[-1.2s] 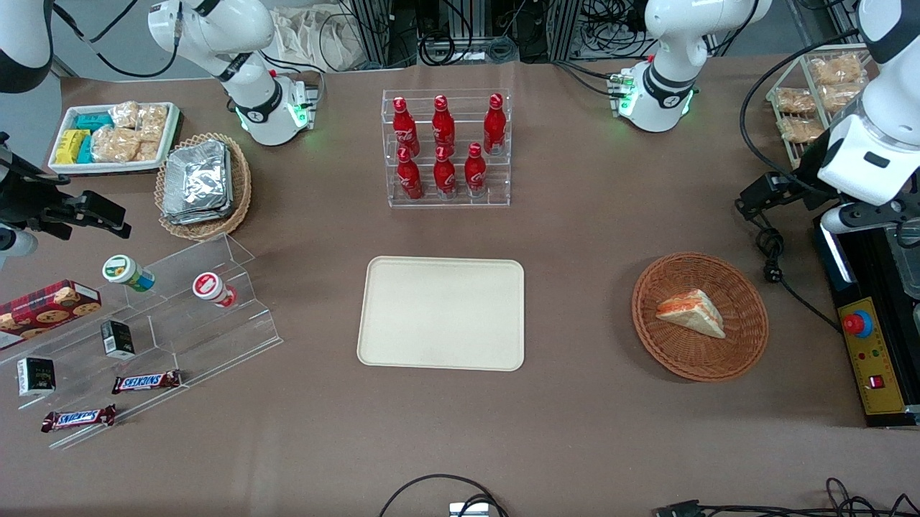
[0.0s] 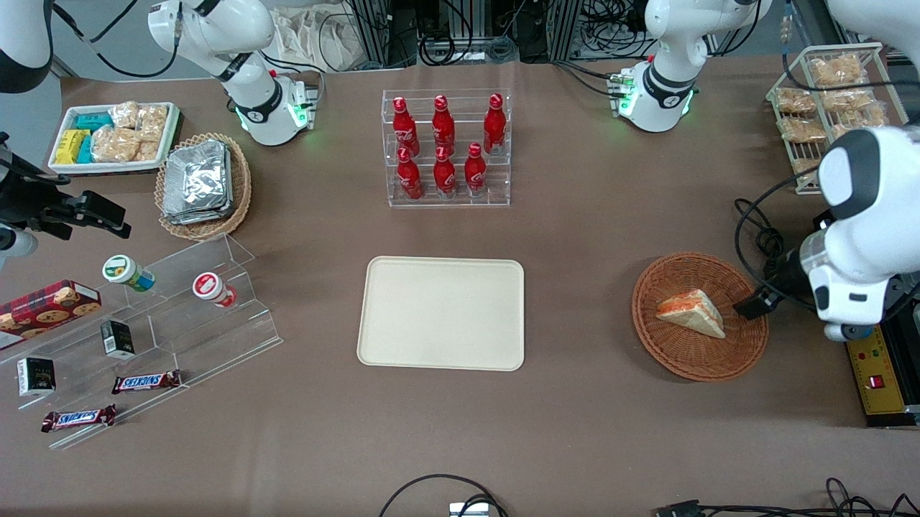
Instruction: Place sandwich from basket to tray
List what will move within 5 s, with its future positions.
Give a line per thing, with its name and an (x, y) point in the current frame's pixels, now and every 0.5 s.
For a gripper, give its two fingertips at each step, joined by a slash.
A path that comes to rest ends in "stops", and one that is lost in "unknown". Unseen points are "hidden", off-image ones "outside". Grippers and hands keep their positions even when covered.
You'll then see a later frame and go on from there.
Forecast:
triangular sandwich: (693, 313) (693, 313) (693, 313) (693, 313) (675, 304) (646, 289) (609, 280) (517, 318) (503, 326) stops
gripper: (739, 308)/(771, 278) (706, 326)/(727, 290) (692, 323)/(706, 287) (687, 318)/(697, 291) (697, 310)/(704, 298) (723, 286)/(733, 281) (599, 253)/(610, 252) (518, 294)/(528, 295) (505, 313)/(513, 314) (495, 314)/(517, 314) (483, 313)/(523, 314)

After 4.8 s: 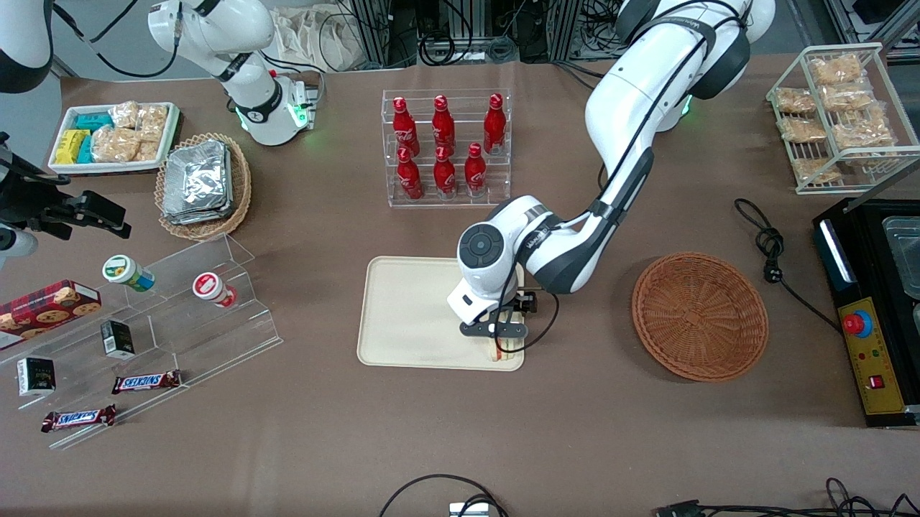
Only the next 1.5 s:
gripper: (485, 312)/(522, 313) (482, 317)/(522, 318) (566, 335)/(616, 327) (732, 283)/(785, 272)

